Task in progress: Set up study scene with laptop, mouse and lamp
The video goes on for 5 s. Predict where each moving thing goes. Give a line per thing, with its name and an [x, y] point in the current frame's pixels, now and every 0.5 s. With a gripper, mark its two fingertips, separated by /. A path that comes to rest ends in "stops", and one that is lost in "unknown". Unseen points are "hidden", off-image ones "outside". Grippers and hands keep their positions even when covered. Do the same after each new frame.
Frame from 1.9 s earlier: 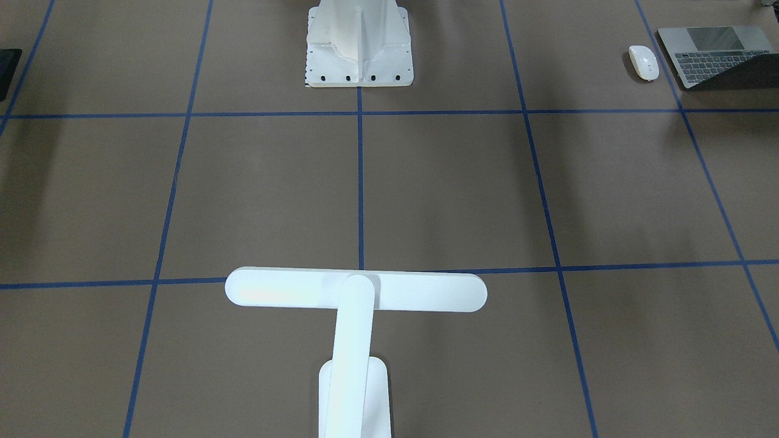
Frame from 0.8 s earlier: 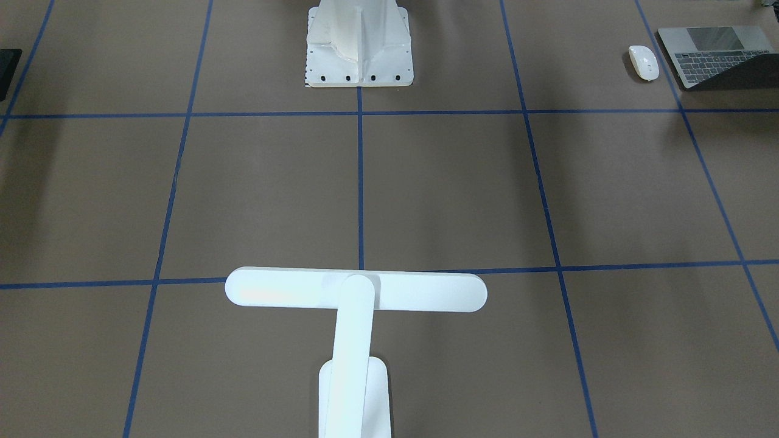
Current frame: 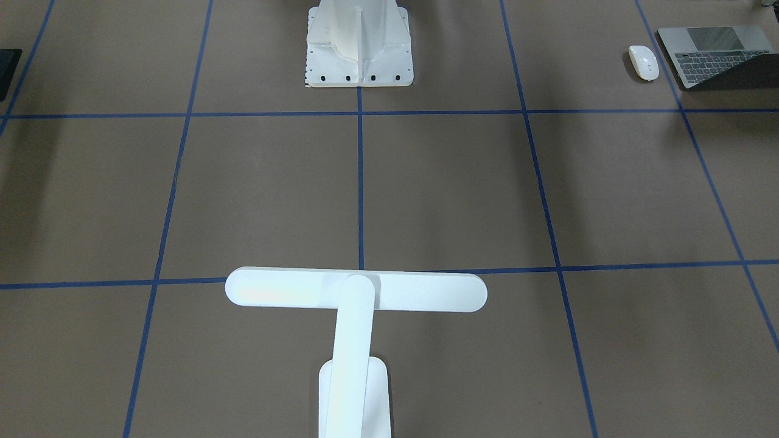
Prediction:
grey open laptop: [728, 58] [728, 58] [728, 58] [728, 58] [728, 58] [729, 59] [735, 67] [747, 93] [751, 133] [734, 163] [691, 183]

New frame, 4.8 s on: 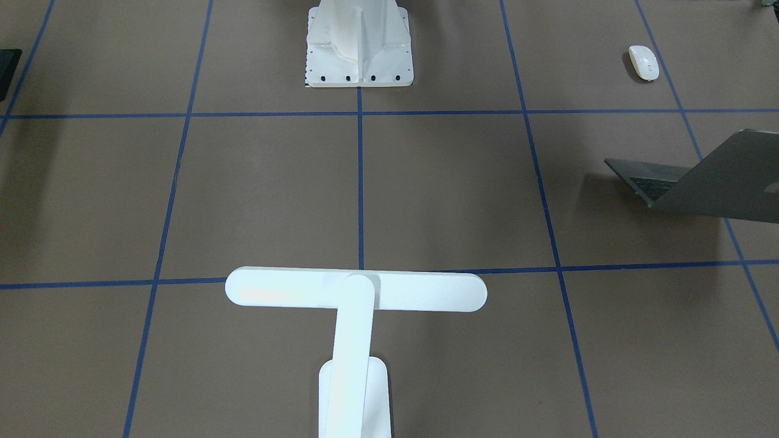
grey open laptop: [725, 179] [650, 187] [575, 195] [510, 206] [472, 227] [433, 247] [426, 252] stops
robot's left gripper: outside [710, 159]/[712, 162] [578, 169]/[579, 172] [499, 195]/[500, 198] [456, 228]/[456, 230] [437, 258]/[437, 260] [435, 261]/[435, 264] [434, 253]/[437, 270] [462, 201]/[465, 242] [508, 157]/[501, 189] [561, 138]/[539, 162]

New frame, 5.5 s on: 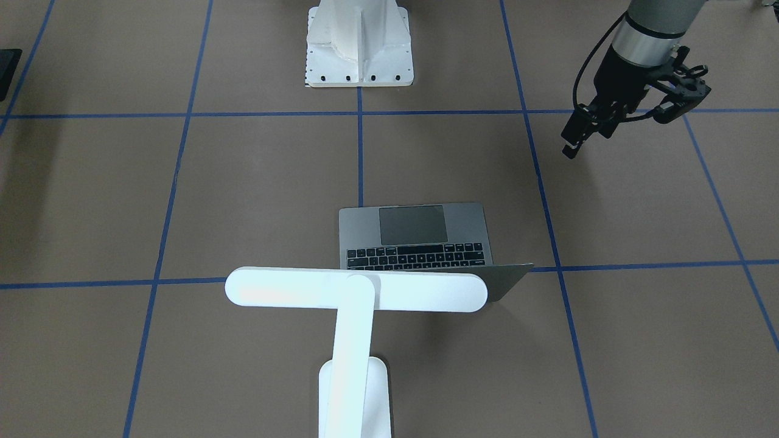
robot's left gripper: [602, 138]/[569, 156] [647, 136]/[603, 146] [729, 146]/[680, 145] outside/[744, 147] outside/[751, 142] outside/[761, 140] outside/[778, 138] stops

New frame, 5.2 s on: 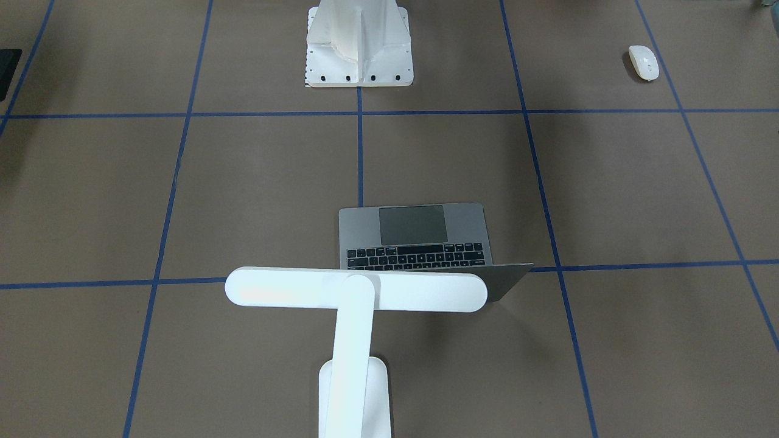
black mouse pad: [6, 71] [6, 71] [6, 71] [6, 71] [6, 71] [7, 75] [10, 87] [12, 99] [35, 141] [69, 200] [122, 201]
robot's right gripper: outside outside outside outside outside outside outside outside outside [49, 179]/[49, 179] [138, 186]/[138, 186]

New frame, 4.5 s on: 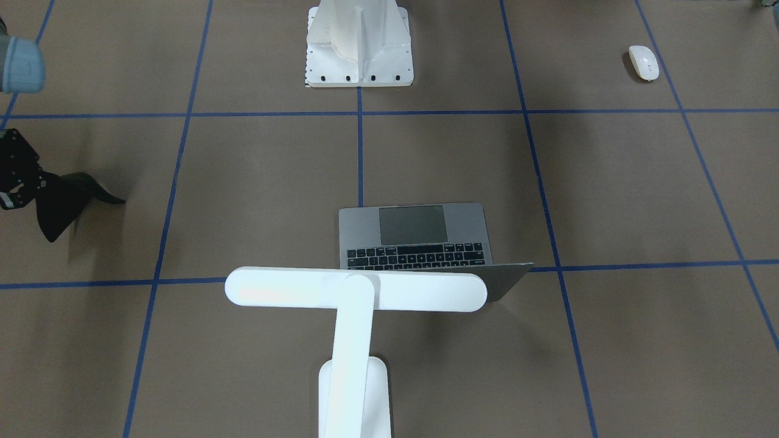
black mouse pad: [68, 200] [122, 201] [175, 202] [199, 207] [200, 217] [210, 235] [221, 246] [239, 244] [256, 241] [264, 240] [264, 240]
robot's right gripper: [48, 179]/[48, 179] [138, 187]/[138, 186] [189, 182]/[189, 182] [199, 194]/[199, 193] [185, 231]/[185, 231] [192, 265]/[192, 265] [238, 262]/[238, 262] [271, 256]/[271, 255] [277, 260]/[278, 255] [276, 264]/[277, 232] [232, 251]/[216, 218]

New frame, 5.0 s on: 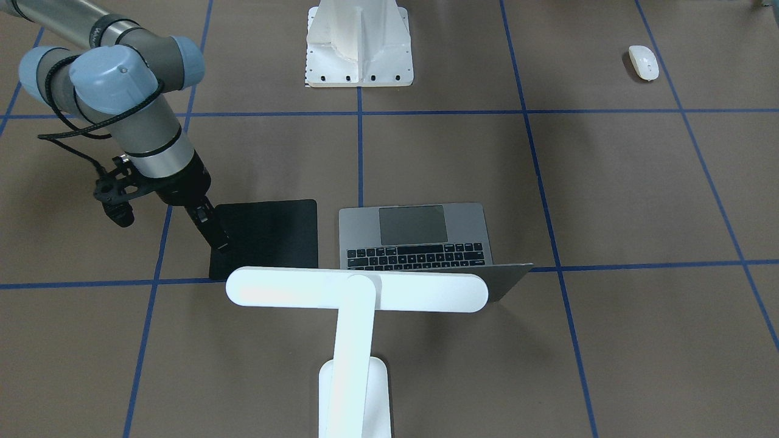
robot's left gripper: outside outside outside/[766, 109] outside/[756, 96] [776, 81]/[734, 79] [761, 60]/[722, 59] [750, 54]/[713, 55] [718, 61]/[682, 64] [718, 57]/[683, 61] [708, 56]/[674, 59] [694, 53]/[661, 56]
robot's right gripper: [228, 250]/[210, 218] [157, 241]/[118, 224] [28, 223]/outside outside outside stops

